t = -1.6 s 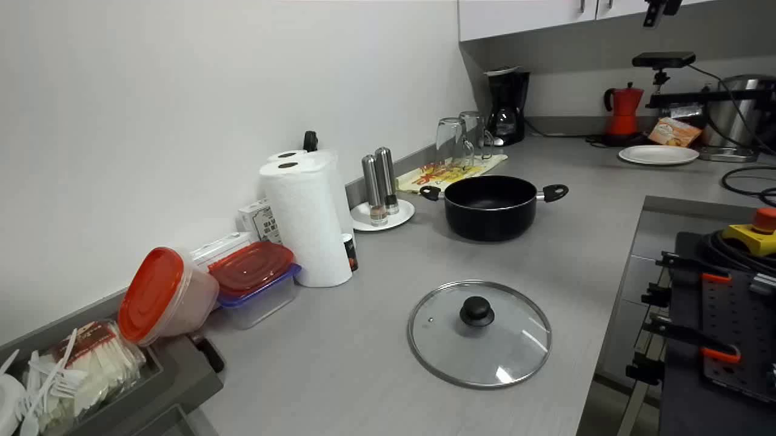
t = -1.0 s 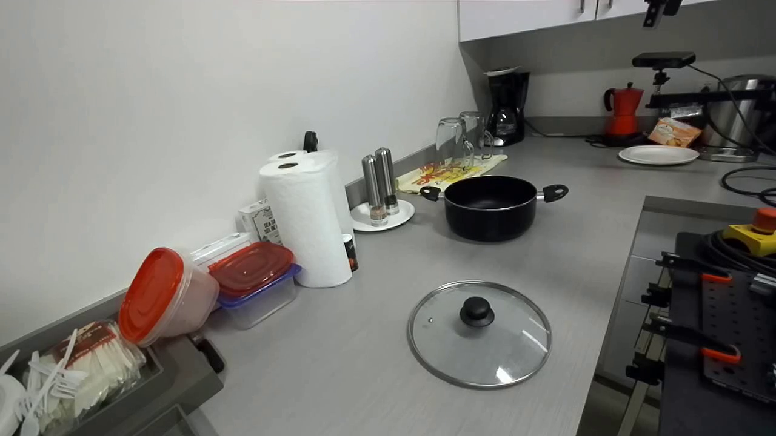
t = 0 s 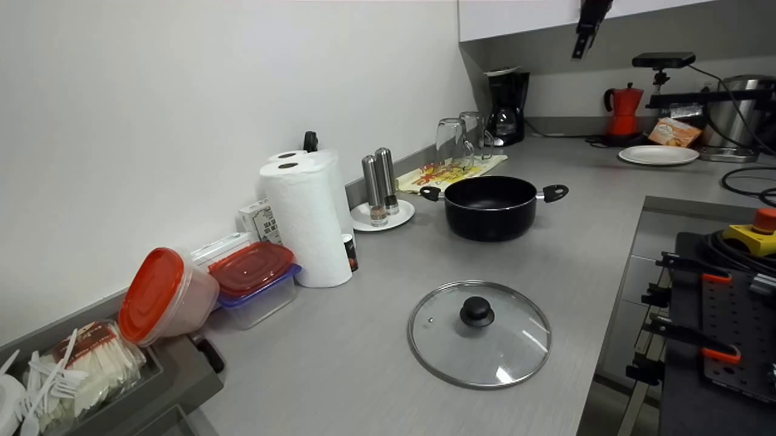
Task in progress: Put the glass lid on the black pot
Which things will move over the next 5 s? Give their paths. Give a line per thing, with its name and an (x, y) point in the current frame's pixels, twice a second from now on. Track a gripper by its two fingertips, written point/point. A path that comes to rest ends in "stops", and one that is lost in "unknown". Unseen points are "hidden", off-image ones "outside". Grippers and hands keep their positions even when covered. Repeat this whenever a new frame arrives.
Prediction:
glass lid with black knob: (479, 333) (479, 333) (479, 333) (479, 333) (479, 333) (479, 333) (478, 331) (477, 328) (478, 326) (487, 308) (494, 261)
gripper: (583, 47)/(575, 60) (521, 110)/(520, 125) (506, 200)/(513, 224) (499, 277)/(519, 315) (472, 275)/(492, 311) (459, 273)/(474, 306) (463, 285)/(477, 318) (465, 296)/(476, 319) (466, 298)/(473, 316) (472, 288)/(480, 305) (483, 238)/(492, 253)

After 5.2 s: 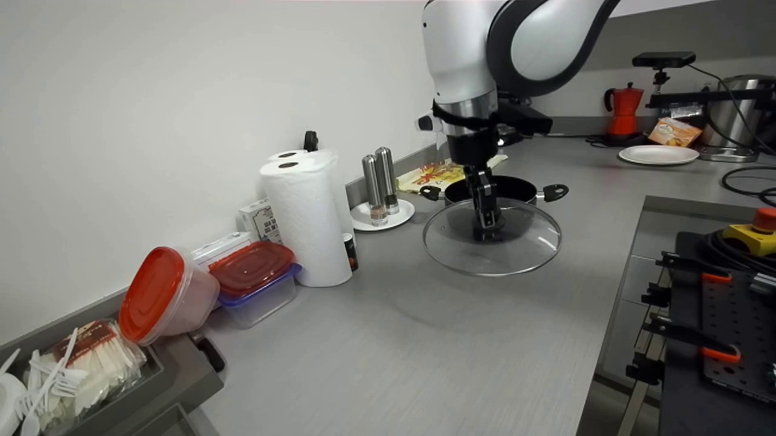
glass lid with black knob: (492, 236) (479, 191) (475, 189) (467, 153) (485, 145) (488, 162) (492, 175) (494, 182) (492, 185) stops
gripper: (480, 213)/(487, 226) (472, 169)/(472, 179) (472, 172)/(469, 181) (464, 136)/(459, 144) (483, 132)/(478, 138) (490, 147)/(485, 154) (491, 160)/(485, 167) (494, 167)/(488, 174) (492, 169)/(485, 176) stops

